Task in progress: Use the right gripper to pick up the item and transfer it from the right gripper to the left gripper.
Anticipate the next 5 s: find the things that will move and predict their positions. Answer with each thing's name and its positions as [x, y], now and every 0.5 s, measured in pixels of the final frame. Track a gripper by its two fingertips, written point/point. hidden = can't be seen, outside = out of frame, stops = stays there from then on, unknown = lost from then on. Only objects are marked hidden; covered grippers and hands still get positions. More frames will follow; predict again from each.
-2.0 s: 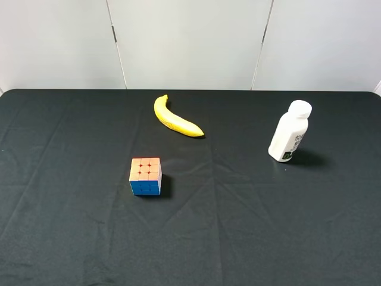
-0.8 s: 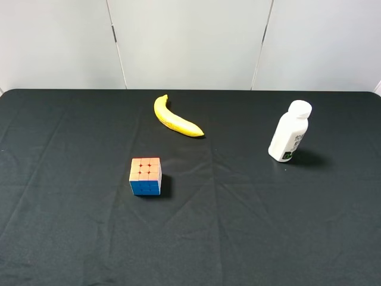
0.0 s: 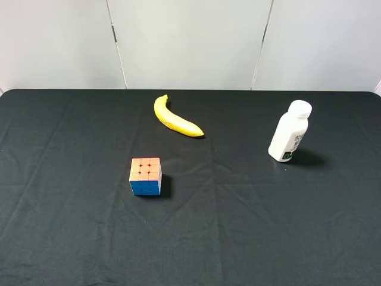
white plastic bottle: [290, 132] [290, 132] [290, 132] [290, 132] [290, 132] [290, 132] [290, 132] [290, 132] [292, 130] [292, 130] [293, 119]
right gripper: outside outside [357, 88]/[374, 86] [312, 111]/[345, 104] [291, 115]/[317, 108] [286, 120]/[311, 112] [281, 125]/[305, 116] [279, 133]/[302, 123] [285, 132]/[299, 124] [287, 131]/[298, 124] [287, 118]/[301, 113]

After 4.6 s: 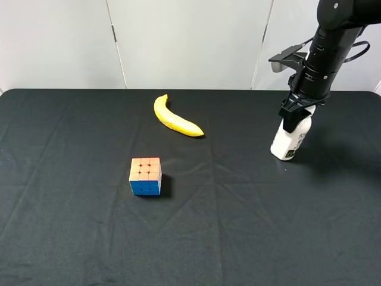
white plastic bottle: [292, 130] [293, 116] [294, 102] [281, 94] [242, 103] [214, 114] [207, 116] [207, 116] [203, 116] [197, 116] [196, 116]
left gripper: outside outside outside outside outside outside outside outside outside [46, 139]/[4, 92] [112, 155]/[76, 103]
right gripper: [287, 131]/[298, 124] [287, 115]/[302, 110] [287, 98]/[305, 96] [275, 89]/[294, 87] [236, 98]/[256, 96] [208, 110]/[229, 106] [200, 112]/[222, 109] [199, 112]/[221, 108] [196, 112]/[218, 108] [192, 111]/[214, 107] [191, 111]/[213, 107]

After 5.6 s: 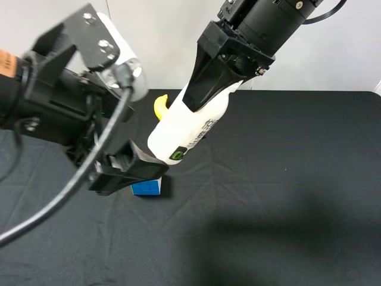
white plastic bottle: [195, 113] [188, 109] [186, 108] [186, 109] [186, 110] [187, 112] [187, 110] [187, 112] stops
left gripper: [166, 170]/[132, 114] [188, 162]/[151, 111] [213, 165]/[176, 112] [213, 154]/[179, 105] [204, 142]/[182, 111] [204, 144]/[182, 113] [204, 142]/[182, 111] [205, 144]/[183, 113] stops
right gripper: [188, 107]/[211, 104] [181, 103]/[204, 100] [179, 100]/[202, 98] [179, 100]/[202, 98] [180, 102]/[203, 99] [177, 97]/[211, 103] [184, 72]/[220, 80] [196, 60]/[236, 56] outside outside outside

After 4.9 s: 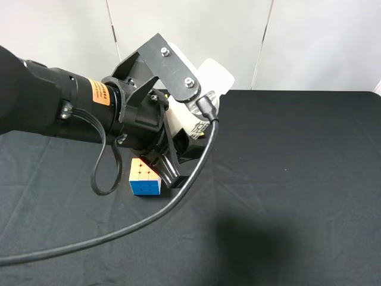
white plastic bottle: [186, 113] [186, 113] [186, 113] [186, 113] [186, 113] [186, 113] [155, 78] [95, 53] [59, 60] [52, 81] [46, 103]
left gripper: [206, 145]/[183, 114] [206, 145]/[183, 114] [206, 145]/[183, 114] [206, 145]/[183, 114] [206, 145]/[183, 114] [205, 145]/[183, 114] [180, 118]/[149, 91] [124, 87]/[88, 67] [88, 89]/[53, 74] [78, 105]/[46, 94] [69, 122]/[41, 113]

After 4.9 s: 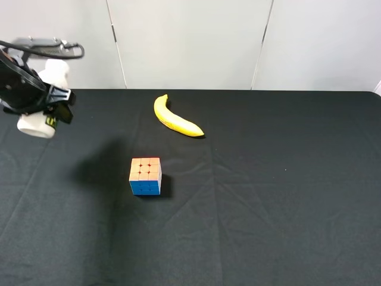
white plastic bottle: [45, 99] [50, 119] [55, 139] [58, 152] [60, 159] stops
left gripper: [69, 119]/[40, 111] [72, 135]/[45, 127] [74, 152]/[49, 142] [79, 160]/[48, 153] [85, 158]/[42, 157] [86, 157]/[41, 159] [86, 159]/[40, 160] [80, 151]/[33, 149] [61, 123]/[15, 120] [35, 104]/[0, 95] outside

